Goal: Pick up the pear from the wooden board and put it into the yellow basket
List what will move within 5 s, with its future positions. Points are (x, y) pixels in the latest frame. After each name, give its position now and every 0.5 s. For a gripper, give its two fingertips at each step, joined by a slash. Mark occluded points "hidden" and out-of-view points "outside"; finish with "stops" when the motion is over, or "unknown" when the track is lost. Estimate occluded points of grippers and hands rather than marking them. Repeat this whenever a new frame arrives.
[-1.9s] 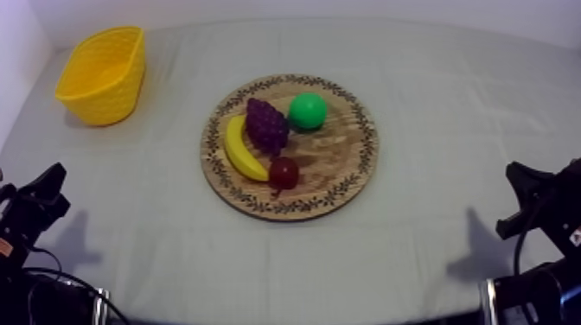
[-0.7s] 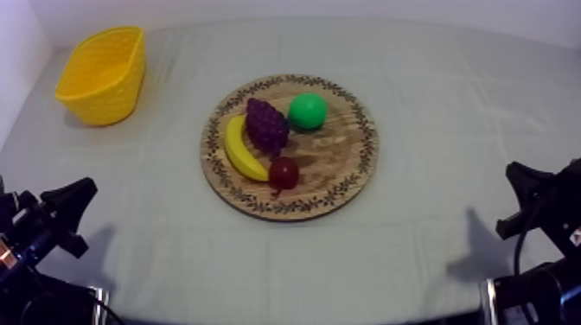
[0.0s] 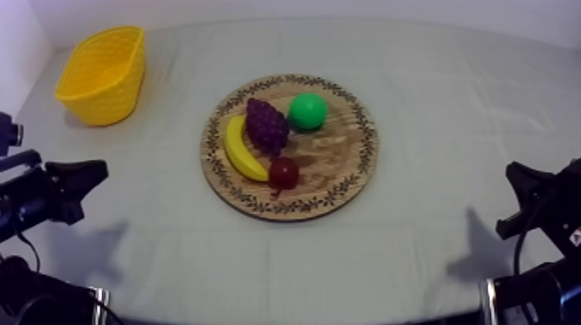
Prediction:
round green toy pear: (308, 111) (308, 111) (308, 111) (308, 111) (308, 111) (308, 111) (308, 111) (308, 111) (308, 111) (305, 102) (299, 79)
robot's left gripper: (107, 170)/(107, 170) (123, 125)/(123, 125) (188, 91)/(188, 91) (258, 83)/(258, 83) (291, 80)/(292, 80) (283, 81)/(295, 81) (271, 83)/(320, 86) (268, 92)/(329, 96) (277, 107)/(332, 113) (289, 112)/(328, 118) (288, 104)/(329, 110)

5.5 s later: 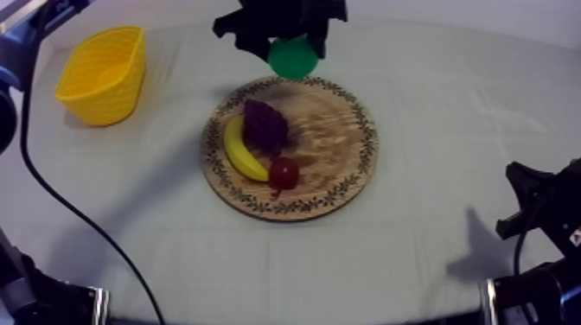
round green toy pear: (292, 56) (208, 25) (100, 18) (68, 33) (82, 45) (95, 58) (102, 66) (106, 72) (107, 79) stops
robot's left gripper: (266, 63)/(315, 66) (188, 38)/(235, 35) (83, 34)/(123, 21) (53, 47)/(88, 32) (71, 54)/(103, 42) (86, 70)/(117, 59) (83, 77)/(123, 60) (82, 69)/(112, 57) (72, 49)/(87, 42) (58, 46)/(63, 44) (50, 72)/(50, 71)

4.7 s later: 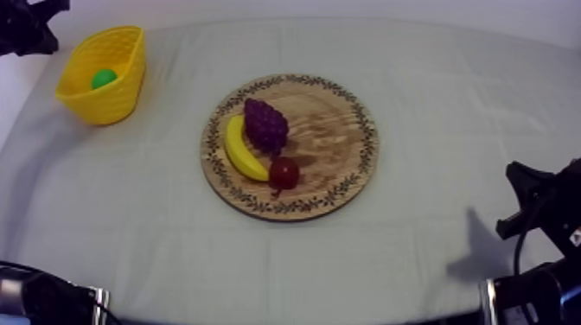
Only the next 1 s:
robot's left gripper: (53, 54)/(54, 53) (51, 93)/(51, 93) (54, 142)/(54, 142)

